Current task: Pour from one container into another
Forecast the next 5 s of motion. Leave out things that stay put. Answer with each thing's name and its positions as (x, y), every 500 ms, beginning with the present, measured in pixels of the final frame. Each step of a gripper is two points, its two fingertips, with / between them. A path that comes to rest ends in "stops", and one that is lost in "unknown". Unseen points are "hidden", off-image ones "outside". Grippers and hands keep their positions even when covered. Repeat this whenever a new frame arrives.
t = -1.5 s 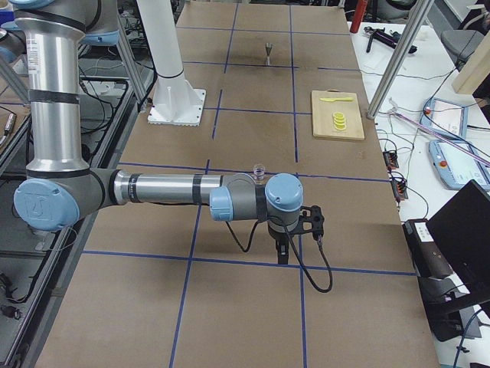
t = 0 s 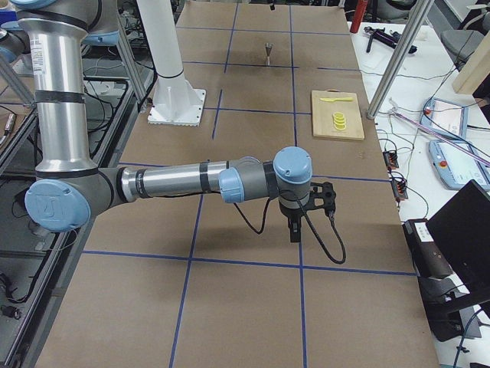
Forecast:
robot's left gripper: (275, 5)/(274, 11) (260, 24)/(260, 30) (250, 43)/(252, 50) (257, 48)/(260, 55) (261, 53)/(264, 61) (263, 52)/(266, 60) (265, 52)/(267, 59) (266, 53)/(269, 60) (269, 53)/(271, 59) (272, 56)/(273, 58) (277, 49)/(278, 51)
robot's right gripper: (294, 211)/(295, 238) (297, 190)/(296, 217) (288, 158)/(286, 182) (266, 141)/(263, 162) (256, 132)/(252, 151) (254, 131)/(249, 149) (252, 133)/(249, 149) (251, 134)/(247, 149) (249, 134)/(246, 150) (249, 135)/(245, 151) (249, 141)/(245, 156)

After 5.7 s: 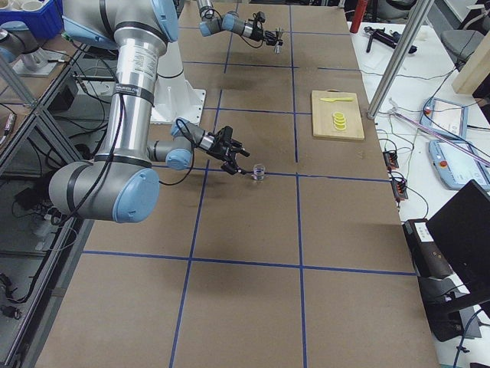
small clear glass cup: (259, 172) (259, 172) (259, 172) (259, 172) (259, 172) (259, 170) (262, 164) (265, 154) (270, 139) (276, 124) (274, 107)
metal jigger: (278, 41) (278, 41) (279, 41) (279, 42) (279, 42) (279, 42) (279, 43) (279, 46) (278, 57) (276, 67) (268, 77)
robot's left gripper: (282, 44)/(282, 46) (282, 45)/(282, 46) (282, 45)/(282, 47) (282, 45)/(283, 47) (282, 45)/(283, 47) (282, 45)/(283, 47) (283, 45)/(283, 47) (283, 47)/(283, 49) (285, 58)/(285, 61) (281, 72)/(280, 74) (272, 82)/(270, 84)
robot's right gripper: (249, 157)/(246, 173) (252, 161)/(250, 176) (253, 166)/(251, 181) (260, 169)/(257, 183) (263, 167)/(261, 181) (263, 170)/(263, 181) (266, 166)/(266, 174) (268, 156)/(269, 164) (273, 139)/(275, 145) (278, 126)/(282, 132) (277, 111)/(282, 115)

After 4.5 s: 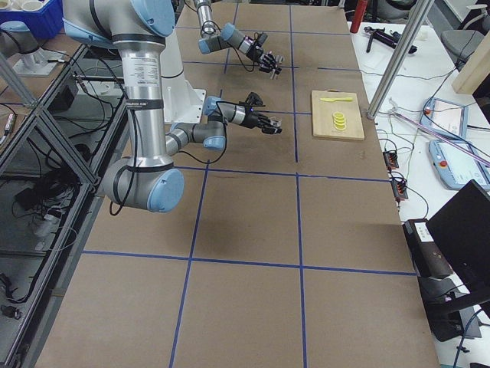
small clear glass cup: (276, 124) (275, 108) (274, 98) (274, 92) (273, 86) (273, 83) (273, 83) (273, 82) stops
metal jigger: (276, 67) (268, 77) (265, 83) (265, 86) (264, 90) stops
robot's left gripper: (281, 71)/(280, 74) (272, 82)/(270, 83) (269, 89)/(266, 91) (270, 97)/(267, 98) stops
robot's right gripper: (278, 127)/(281, 132) (277, 112)/(282, 116) (275, 95)/(280, 98) (275, 89)/(281, 90) (274, 88)/(281, 88) (274, 87)/(281, 85) (274, 88)/(280, 86) (274, 87)/(281, 83) (275, 86)/(282, 81) stops

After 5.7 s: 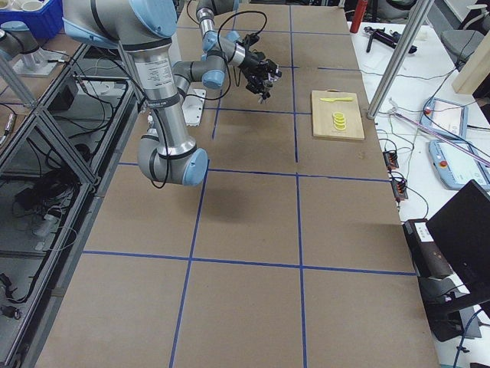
small clear glass cup: (273, 77) (274, 84) (275, 90) (275, 98) (273, 111) (271, 123) (270, 134) (269, 144) (265, 149) (262, 153) (260, 154)
metal jigger: (264, 92) (269, 85) (273, 79) (278, 71) (281, 57) (283, 47) (276, 47) (270, 48) (268, 50) stops
robot's left gripper: (270, 98)/(267, 99) (271, 95)/(268, 97) (276, 87)/(274, 89) (285, 75)/(284, 77) (287, 56)/(286, 58) (287, 43)/(287, 45) (279, 46)/(280, 47) (273, 50)/(273, 52) (271, 54)/(271, 55) stops
robot's right gripper: (275, 79)/(281, 76) (277, 76)/(283, 76) (279, 85)/(283, 89) (276, 109)/(278, 115) (277, 122)/(276, 130) (276, 128)/(275, 136) (274, 140)/(273, 149) (274, 145)/(272, 154) (270, 151)/(269, 161) (266, 155)/(265, 164) (265, 156)/(264, 165)

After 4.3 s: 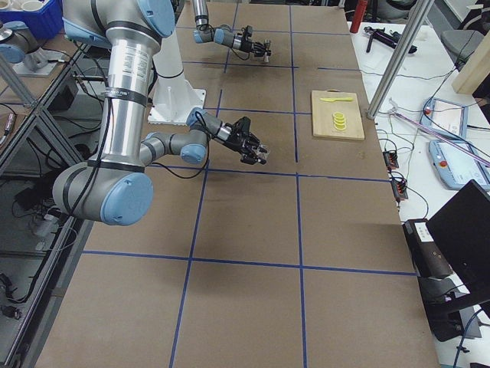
small clear glass cup: (263, 153) (261, 154) (259, 155) (259, 156) (258, 156) (257, 158) (254, 162) (252, 166) (248, 170) stops
robot's left gripper: (270, 54)/(270, 56) (270, 55)/(270, 57) (269, 55)/(269, 57) (269, 56)/(269, 58) (267, 54)/(267, 60) (263, 54)/(262, 62) (256, 52)/(253, 59) (247, 49)/(243, 55) stops
robot's right gripper: (267, 155)/(266, 163) (265, 156)/(264, 164) (264, 158)/(263, 166) (264, 158)/(263, 166) (263, 158)/(262, 166) (262, 158)/(261, 167) (259, 163)/(258, 172) (256, 168)/(255, 177) stops

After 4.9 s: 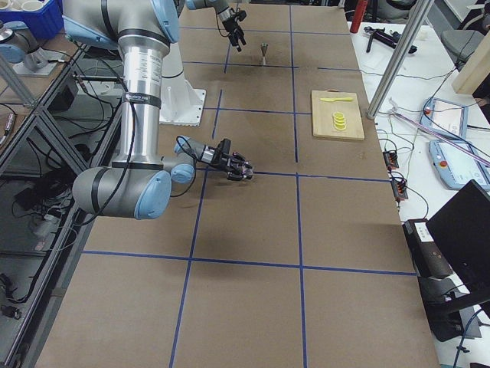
robot's left gripper: (244, 47)/(240, 53) (245, 47)/(240, 53) (245, 47)/(240, 53) (245, 47)/(240, 53) (244, 47)/(240, 53) (241, 44)/(236, 49) (239, 40)/(235, 45) (258, 29)/(251, 36) (275, 24)/(268, 32) (303, 9)/(296, 15) outside
robot's right gripper: (253, 170)/(252, 178) (254, 170)/(252, 178) (253, 168)/(252, 179) (253, 168)/(252, 180) (252, 163)/(250, 178) (244, 163)/(242, 179) (225, 164)/(224, 180) (212, 152)/(208, 166) (234, 139)/(232, 154) (273, 146)/(277, 164) (283, 175)/(288, 198)

